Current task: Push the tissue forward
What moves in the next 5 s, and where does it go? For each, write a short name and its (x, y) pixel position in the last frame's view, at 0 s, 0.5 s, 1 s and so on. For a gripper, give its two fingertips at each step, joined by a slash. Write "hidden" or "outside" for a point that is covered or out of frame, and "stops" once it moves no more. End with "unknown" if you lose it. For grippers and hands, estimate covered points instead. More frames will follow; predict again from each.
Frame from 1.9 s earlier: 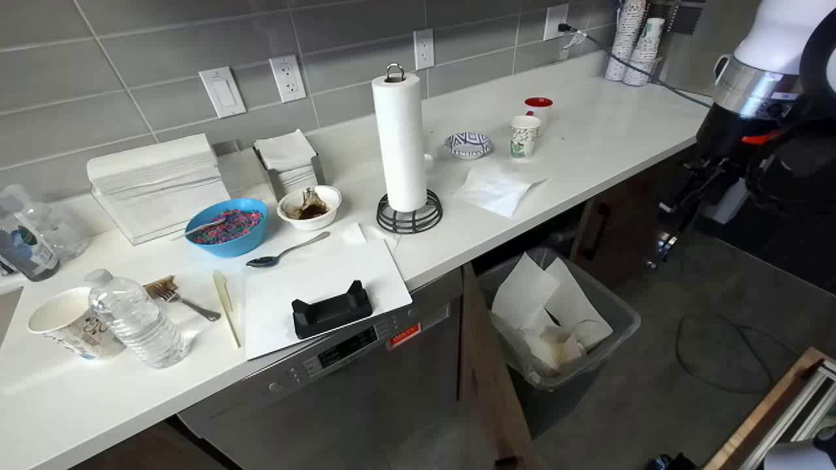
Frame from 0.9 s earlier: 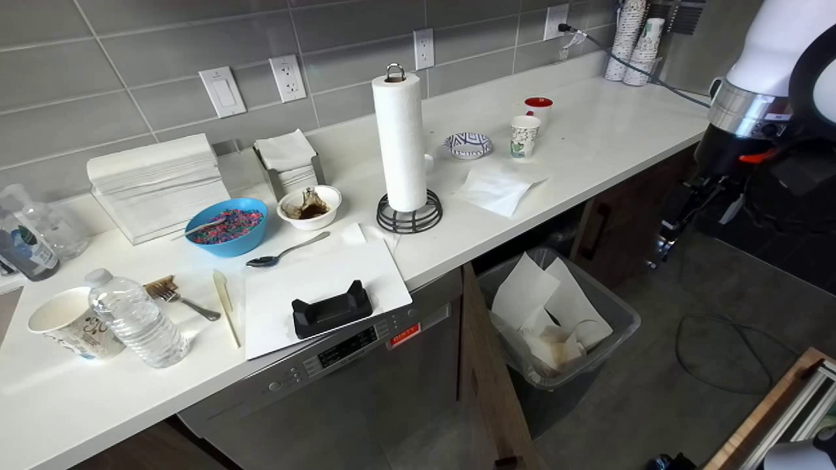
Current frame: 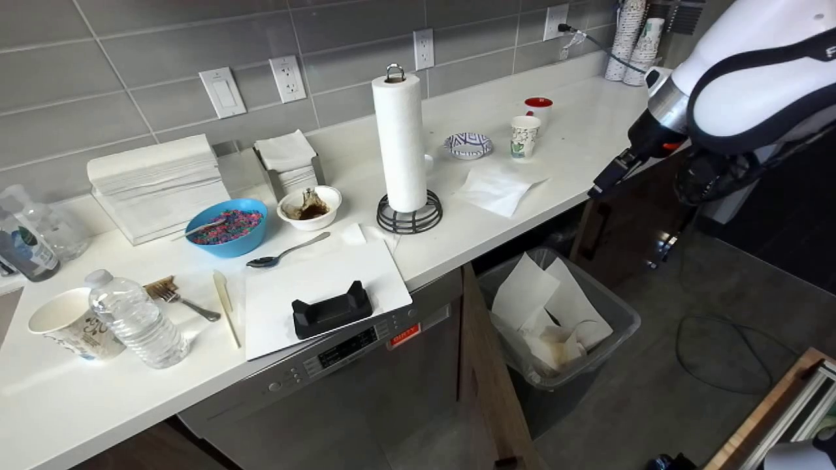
gripper: (616, 178)/(593, 196) (576, 187)/(559, 200) (568, 187)/(552, 200) (563, 175)/(545, 188) (566, 184)/(547, 197) (558, 197)/(538, 207) (546, 196)/(528, 206) (539, 196)/(522, 205) (535, 190)/(518, 199) (533, 189)/(516, 197) (529, 187)/(512, 195)

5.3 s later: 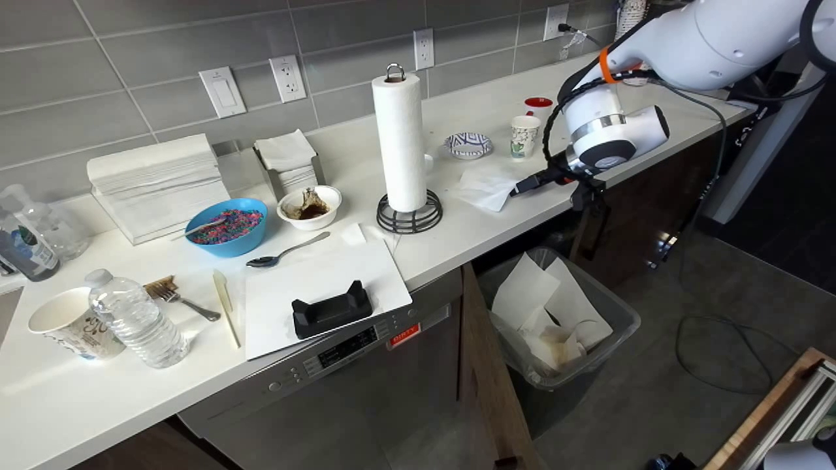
small white coffee pod: hidden hidden hidden hidden hidden hidden hidden hidden (521, 185) (543, 193) (561, 206)
gripper: (527, 187)/(510, 194) (522, 185)/(505, 193) (518, 183)/(502, 192) (515, 181)/(499, 189) (512, 181)/(497, 188) (508, 181)/(499, 186) (506, 182)/(499, 185) (506, 183)/(500, 186) (520, 192)/(513, 197) (545, 200)/(537, 207) (558, 206)/(551, 212)

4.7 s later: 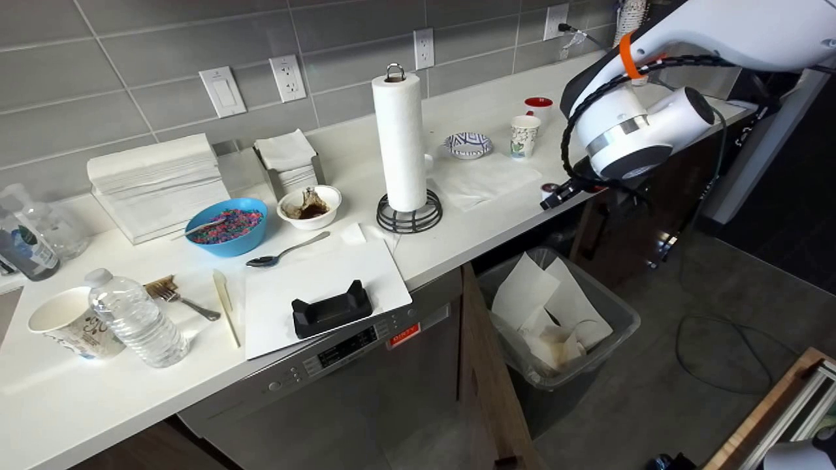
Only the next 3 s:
small white coffee pod: (550, 195) (567, 212) (572, 221) (576, 229) hidden hidden hidden
gripper: (550, 201)/(542, 207) (565, 216)/(558, 223) (578, 243)/(570, 249) (576, 241)/(570, 246) (582, 229)/(568, 238) (586, 223)/(568, 233) (586, 219)/(566, 226)

